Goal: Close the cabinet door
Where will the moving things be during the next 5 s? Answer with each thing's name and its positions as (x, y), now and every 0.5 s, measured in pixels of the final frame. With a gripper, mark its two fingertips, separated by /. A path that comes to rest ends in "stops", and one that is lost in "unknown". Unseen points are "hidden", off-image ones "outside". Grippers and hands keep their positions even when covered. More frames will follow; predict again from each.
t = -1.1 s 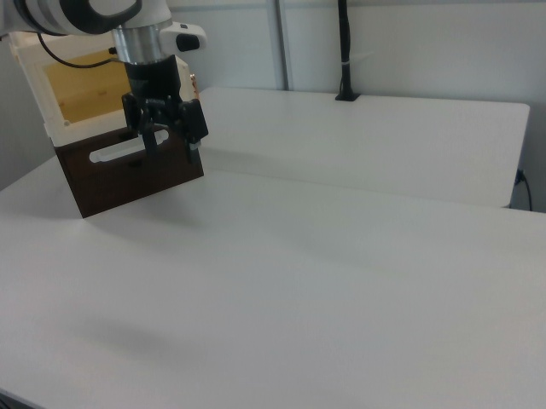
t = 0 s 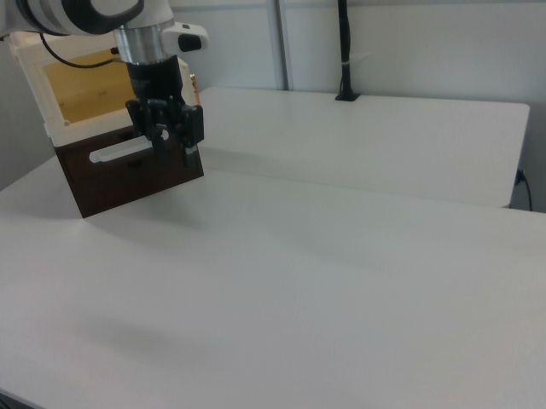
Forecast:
cream cabinet door with orange handle: (178, 85) (178, 85) (178, 85) (178, 85) (178, 85) (173, 86) (152, 89) (136, 89) (127, 87) (118, 85) (112, 83)
gripper: (192, 164)/(164, 159) (180, 165)/(170, 163) (185, 134)/(181, 134) (192, 81)/(191, 80) (198, 52)/(197, 51) (203, 51)/(202, 50) (182, 84)/(181, 83) (125, 101)/(124, 99) (102, 110)/(95, 105) (97, 118)/(86, 118) (80, 95)/(70, 96)

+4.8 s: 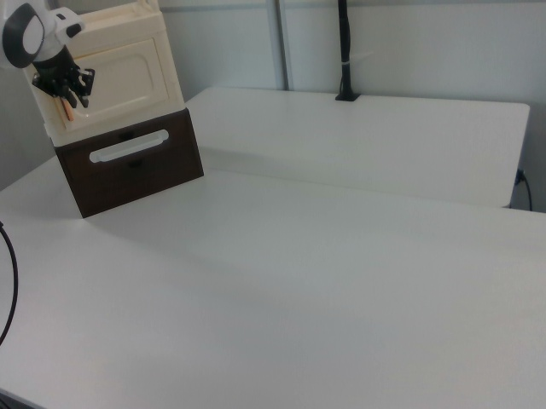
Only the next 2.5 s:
gripper: (87, 104)/(77, 105) (75, 91)/(64, 92) (81, 82)/(71, 84) (119, 121)/(107, 122) (164, 149)/(128, 143) (183, 159)/(148, 151)

